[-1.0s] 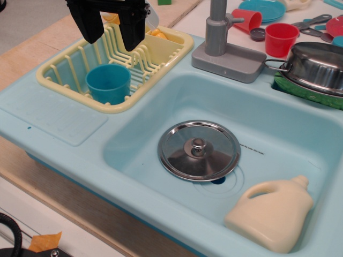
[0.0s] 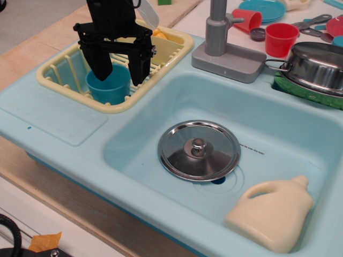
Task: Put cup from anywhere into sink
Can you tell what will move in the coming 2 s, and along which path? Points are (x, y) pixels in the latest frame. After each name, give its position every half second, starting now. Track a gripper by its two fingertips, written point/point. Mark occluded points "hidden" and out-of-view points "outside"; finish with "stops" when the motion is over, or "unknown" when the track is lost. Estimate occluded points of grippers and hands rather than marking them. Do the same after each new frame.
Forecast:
teal plastic cup: (109, 86) (107, 87) (103, 89) (143, 76) (207, 66)
black robot gripper: (103, 79)/(137, 84) (108, 90)/(133, 94) (114, 94)/(126, 97) (156, 81)/(167, 85) (224, 73)/(236, 78)

